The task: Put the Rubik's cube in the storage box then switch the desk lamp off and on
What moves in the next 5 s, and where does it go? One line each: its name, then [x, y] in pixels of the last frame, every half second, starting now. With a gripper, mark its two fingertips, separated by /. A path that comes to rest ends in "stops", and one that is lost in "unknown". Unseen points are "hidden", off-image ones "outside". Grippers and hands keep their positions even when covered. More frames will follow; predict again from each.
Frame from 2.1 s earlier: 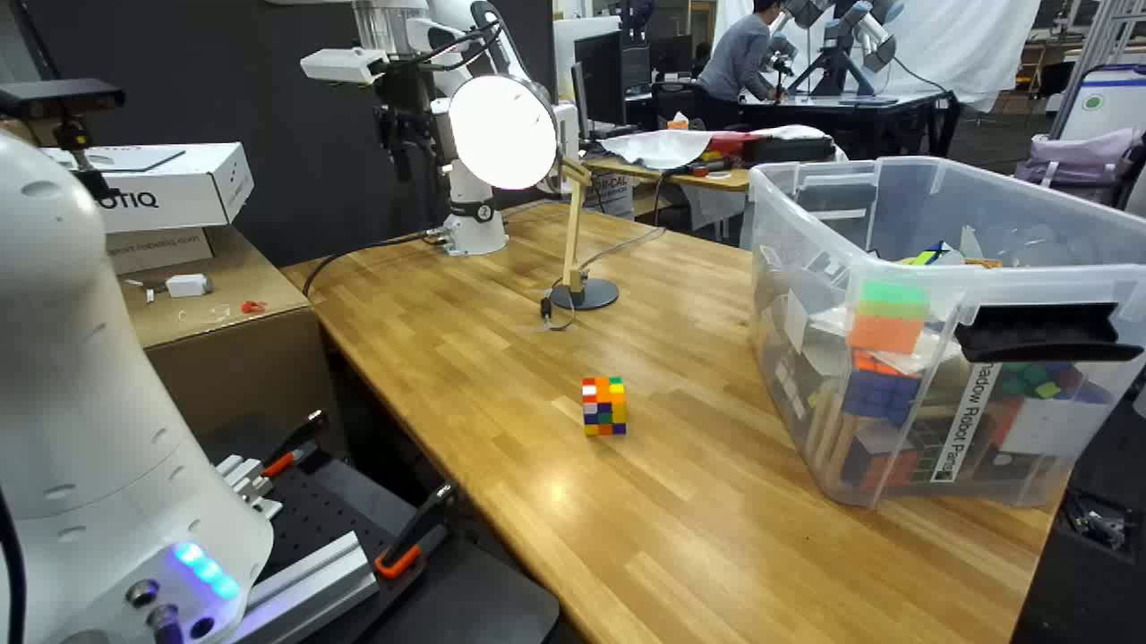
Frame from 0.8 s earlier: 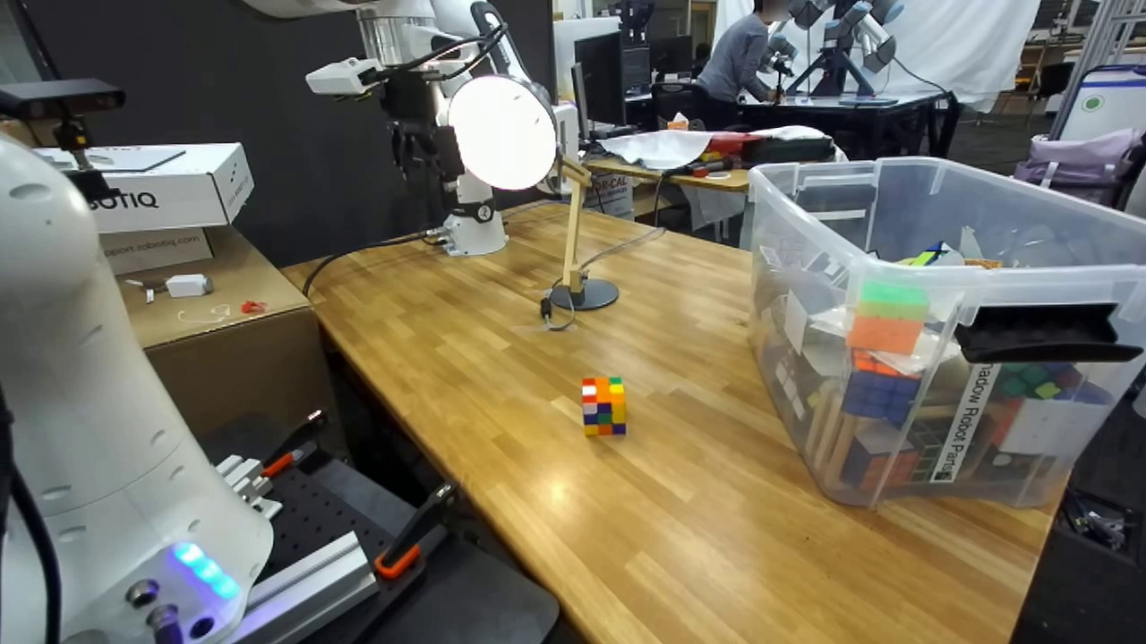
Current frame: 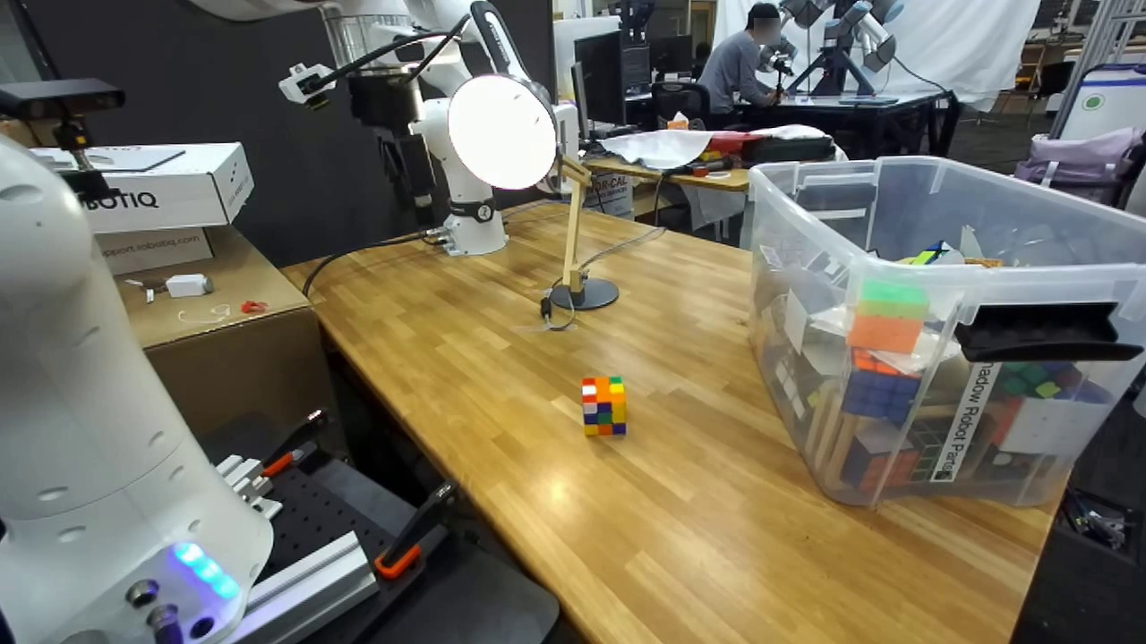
gripper: [429, 222]/[410, 209] [442, 230]/[424, 216] [468, 273]/[459, 252] [474, 287]/[466, 265] [474, 287]/[466, 265] [479, 298]/[476, 274] [504, 353]/[509, 323] [509, 360]/[514, 331] [520, 358]/[524, 328] [548, 372]/[555, 341] [576, 387]/[583, 357]

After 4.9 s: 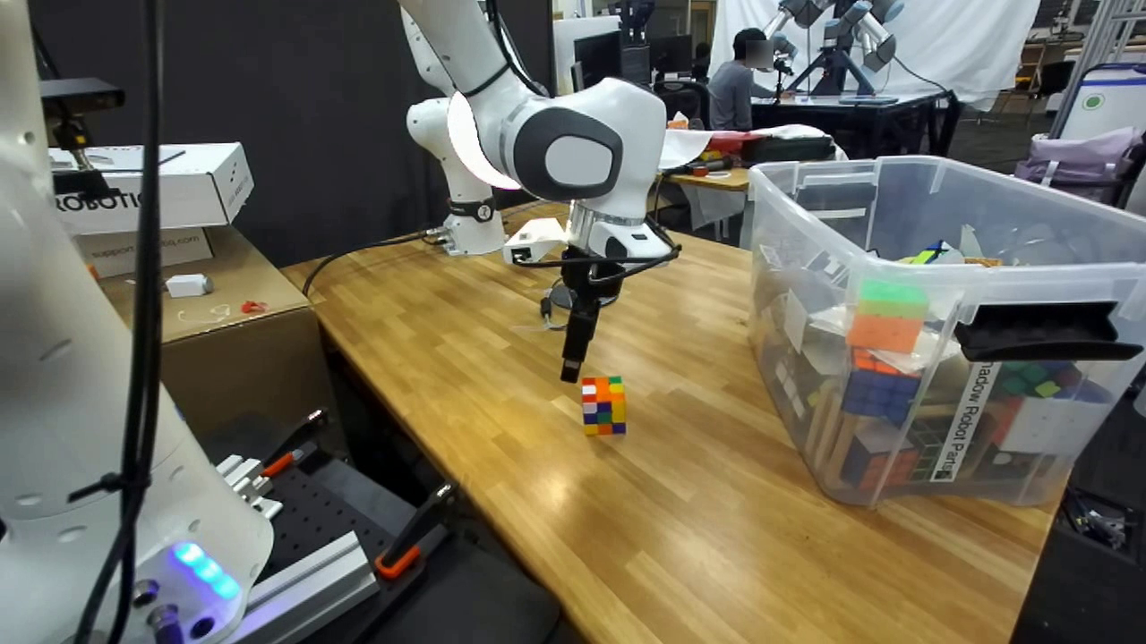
Rubik's cube: [603, 406] [603, 406] [603, 406] [603, 406] [604, 407] [605, 409] [613, 395] [625, 373] [638, 352] [664, 297] [668, 263]
gripper: [571, 381]/[577, 351] [582, 399]/[590, 368] [588, 402]/[595, 371] [588, 409]/[594, 379] [586, 413]/[593, 383] [586, 414]/[590, 393] [589, 413]/[593, 392] [602, 395]/[604, 374] [612, 362]/[612, 342] [654, 304]/[651, 284] [647, 274]/[645, 253]

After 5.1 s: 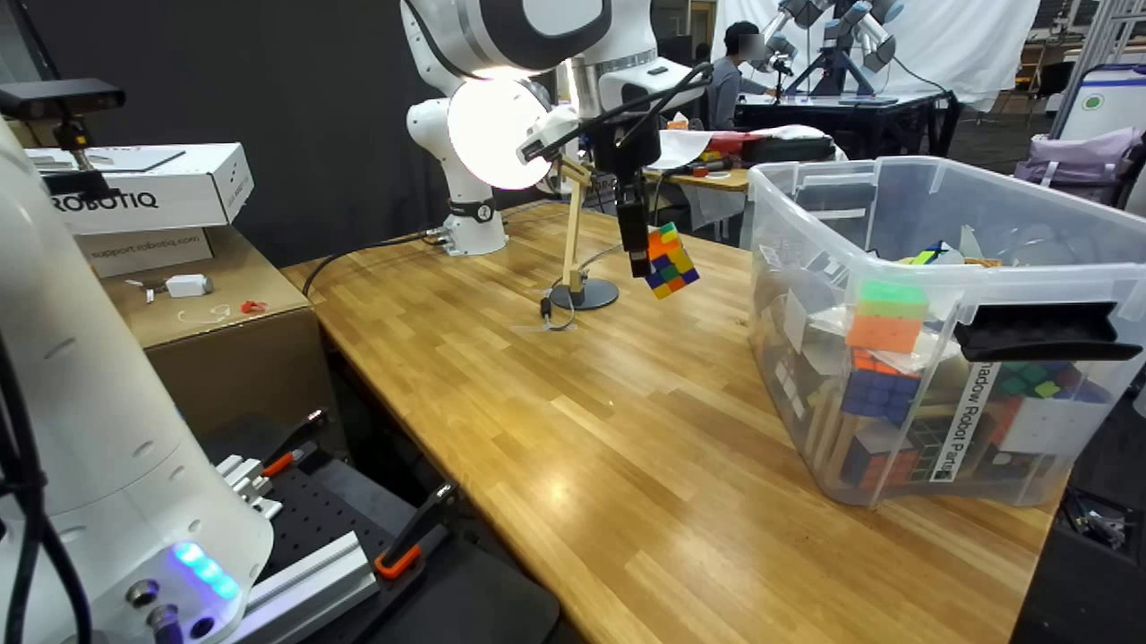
Rubik's cube: [666, 261] [661, 265] [657, 267] [661, 267] [753, 163] [791, 136] [818, 122] [828, 123] [874, 131] [892, 159] [910, 190]
gripper: [645, 274]/[643, 253] [639, 280]/[637, 259] [636, 280]/[635, 259] [637, 280]/[636, 259] [727, 182]/[722, 159] [792, 146]/[788, 119] [792, 146]/[788, 119] [792, 148]/[788, 122] [844, 155]/[840, 128] [866, 179]/[860, 154] [883, 209]/[873, 185]

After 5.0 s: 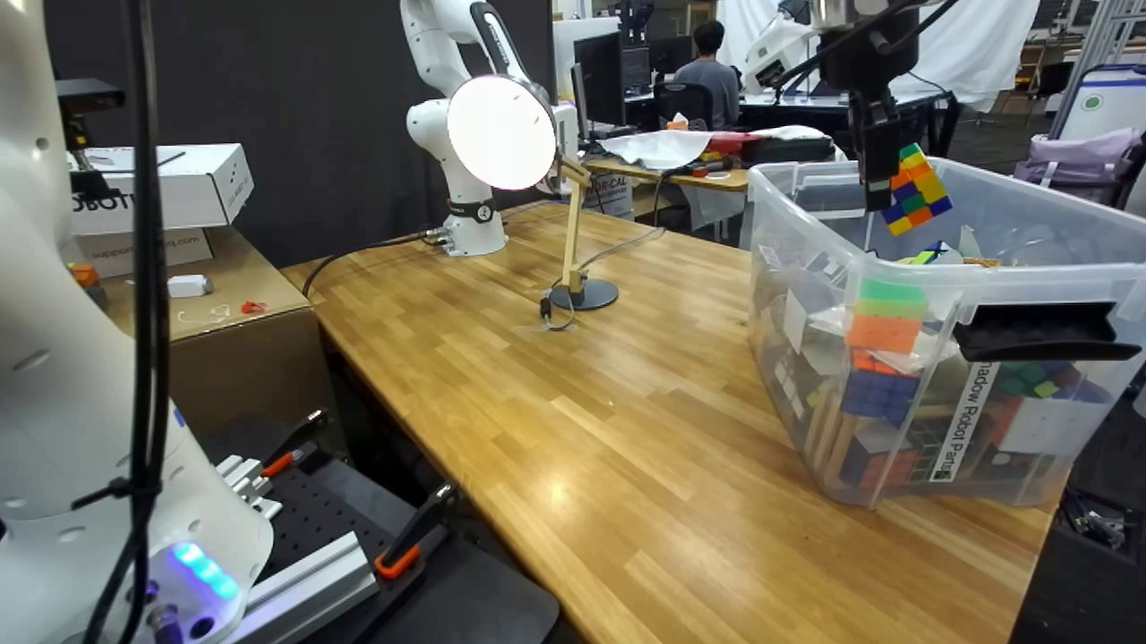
Rubik's cube: [910, 190] [895, 211] [872, 222] [849, 232] [839, 246] [818, 281] stops
gripper: [883, 209]/[873, 185] [869, 230]/[858, 208] [847, 245]/[836, 224] [828, 249]/[816, 228] [829, 249]/[814, 225] [832, 248]/[813, 218] [849, 210]/[829, 180] [858, 141]/[835, 112] [811, 136]/[794, 102] [732, 175]/[722, 138] [701, 210]/[694, 173]

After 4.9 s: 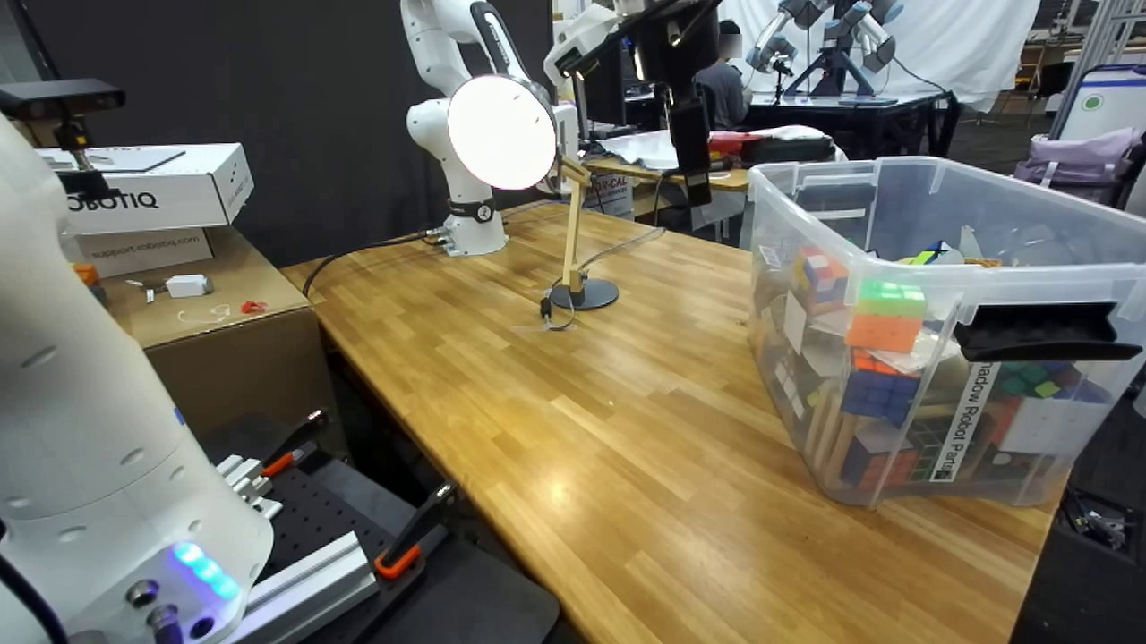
gripper: [705, 202]/[696, 165] [664, 273]/[661, 235] [628, 309]/[627, 270] [622, 309]/[620, 270] [609, 309]/[600, 280] [555, 278]/[540, 258] [544, 252]/[523, 233] [533, 252]/[513, 231] [492, 262]/[471, 241] [453, 257]/[420, 242] [433, 248]/[392, 239]

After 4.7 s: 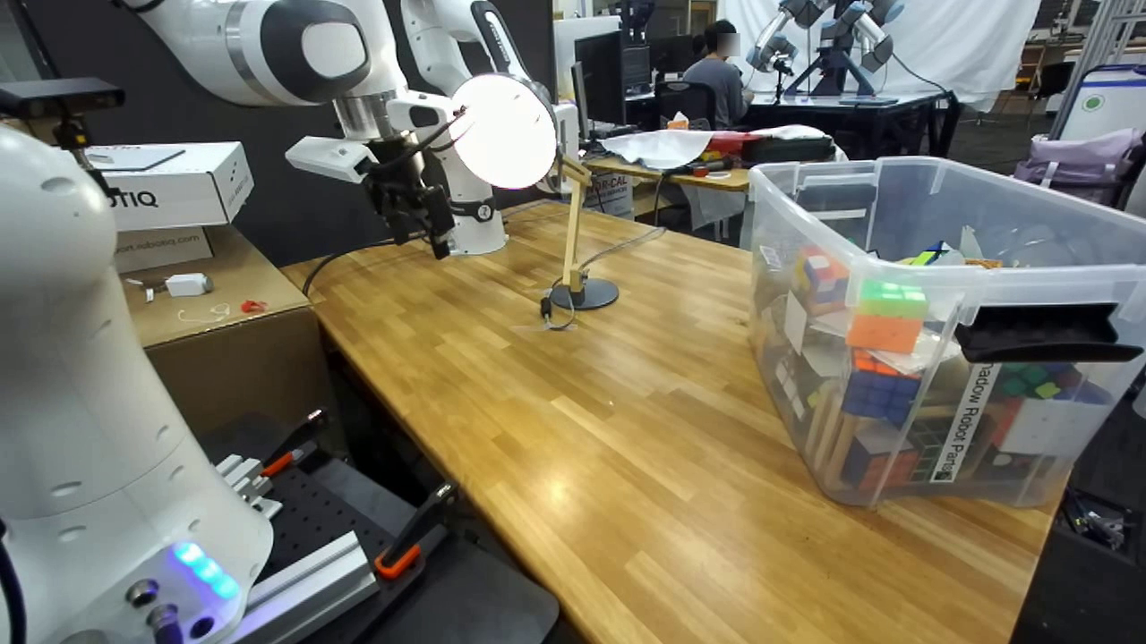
desk lamp with round head: [528, 177] [528, 177] [528, 177] [528, 177] [535, 176] [544, 175] [553, 173] [553, 173] [553, 173] [554, 173] [568, 173]
gripper: [443, 253]/[404, 242] [434, 249]/[392, 240] [427, 250]/[384, 241] [369, 248]/[323, 242] [401, 234]/[349, 236] [450, 239]/[398, 244] [470, 230]/[417, 236] [457, 240]/[428, 243] [467, 250]/[466, 250] [479, 261]/[479, 261] [489, 267]/[488, 267]

